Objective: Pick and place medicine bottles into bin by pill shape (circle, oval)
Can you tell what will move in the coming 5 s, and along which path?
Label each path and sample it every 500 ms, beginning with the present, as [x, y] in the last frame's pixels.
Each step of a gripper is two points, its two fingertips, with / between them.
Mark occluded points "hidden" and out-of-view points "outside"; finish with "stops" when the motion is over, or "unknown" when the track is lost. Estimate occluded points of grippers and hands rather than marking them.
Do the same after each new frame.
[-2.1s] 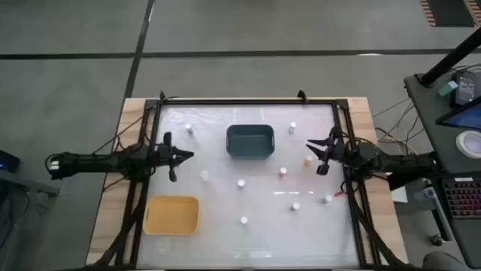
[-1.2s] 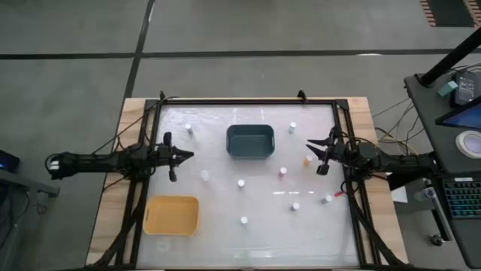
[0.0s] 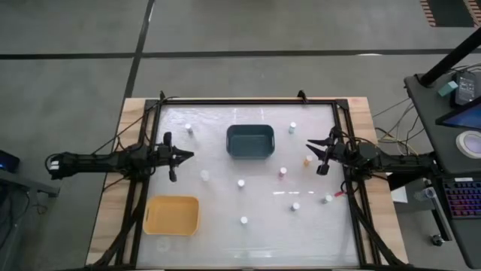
robot's left gripper: [194, 156]/[194, 156] [194, 156]/[194, 156] [194, 156]/[194, 156] [194, 156]/[194, 156] [194, 154]/[194, 155] [191, 147]/[191, 147] [177, 137]/[178, 137] [177, 137]/[177, 137] [180, 138]/[180, 138] [176, 135]/[176, 135] [176, 134]/[176, 134]
robot's right gripper: [303, 147]/[304, 144] [303, 147]/[304, 144] [303, 147]/[304, 144] [304, 146]/[304, 145] [304, 146]/[304, 145] [306, 140]/[306, 139] [309, 134]/[309, 132] [304, 130]/[304, 128] [286, 130]/[287, 127] [262, 142]/[263, 139] [246, 151]/[247, 147]

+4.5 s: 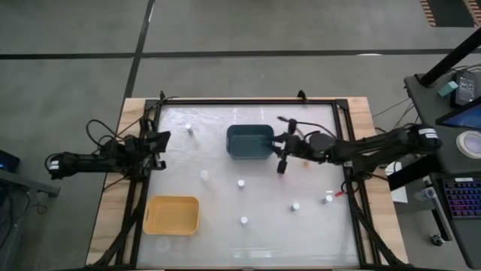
small white-capped bottle with brown pills: [241, 185] [241, 185] [241, 185] [241, 185] [241, 185] [241, 185] [241, 185] [241, 185] [243, 182] [246, 169] [249, 149]
robot's right gripper: [261, 143]/[262, 140] [245, 152]/[246, 148] [243, 165]/[243, 162] [242, 180]/[242, 176] [242, 188]/[242, 176] [240, 189]/[239, 178] [240, 187]/[240, 179] [240, 186]/[240, 180] [240, 184]/[239, 178] [246, 168]/[246, 163] [248, 149]/[249, 143]

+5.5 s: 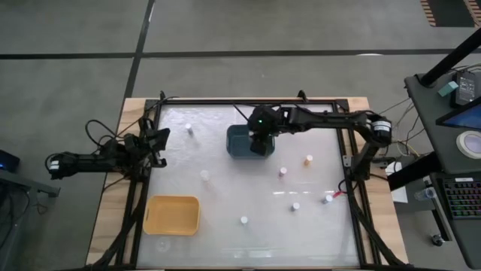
robot's left gripper: [175, 131]/[175, 132] [175, 131]/[175, 132] [175, 131]/[175, 132] [175, 131]/[175, 132] [175, 131]/[175, 132] [174, 131]/[175, 131] [179, 132]/[179, 132] [197, 132]/[197, 133] [221, 144]/[221, 144] [221, 162]/[221, 163] [208, 177]/[209, 177]
robot's right gripper: [250, 136]/[252, 131] [247, 137]/[249, 132] [246, 137]/[248, 132] [245, 138]/[249, 130] [246, 142]/[249, 134] [249, 160]/[251, 151] [259, 167]/[260, 157] [273, 164]/[273, 153] [286, 162]/[286, 151] stops

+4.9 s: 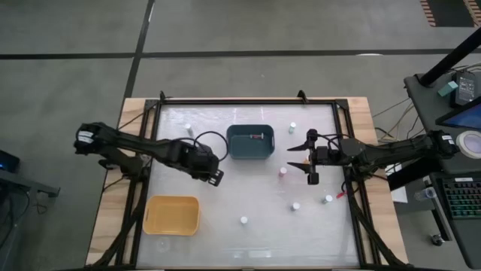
robot's left gripper: [209, 174]/[209, 174] [206, 175]/[208, 176] [199, 172]/[209, 176] [198, 170]/[208, 175] [201, 172]/[208, 175] [204, 171]/[209, 174] [208, 184]/[212, 188] [183, 213]/[186, 219] [164, 213]/[168, 218] [163, 209]/[168, 214] [162, 206]/[168, 209]

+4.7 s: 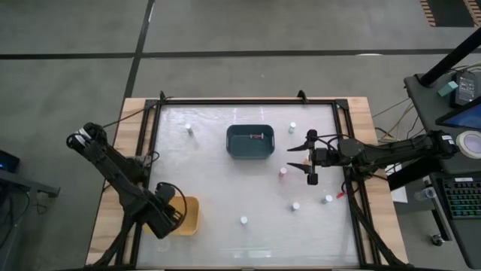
robot's left gripper: [163, 208]/[168, 212] [163, 207]/[168, 210] [162, 205]/[168, 209] [160, 206]/[167, 210] [158, 209]/[165, 214] [179, 192]/[185, 198] [207, 165]/[209, 175] [219, 158]/[220, 167] [211, 145]/[214, 154] stops
robot's right gripper: [287, 163]/[287, 151] [287, 163]/[287, 151] [287, 163]/[287, 151] [287, 163]/[287, 152] [287, 163]/[287, 151] [286, 160]/[287, 149] [286, 160]/[286, 151] [286, 159]/[286, 150] [283, 162]/[285, 154] [287, 163]/[294, 157] [283, 170]/[290, 164]

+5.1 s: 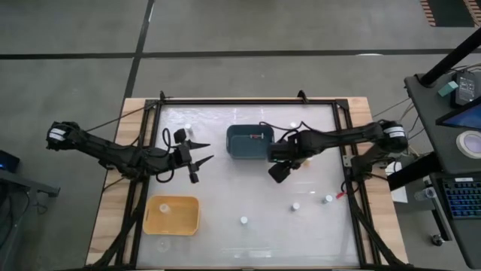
robot's right gripper: [282, 171]/[289, 165] [281, 172]/[288, 166] [279, 174]/[285, 167] [279, 175]/[284, 169] [280, 173]/[283, 170] [281, 169]/[285, 165] [270, 162]/[273, 158] [263, 151]/[266, 147] [247, 139]/[249, 135] [243, 137]/[245, 133] [240, 137]/[241, 133]

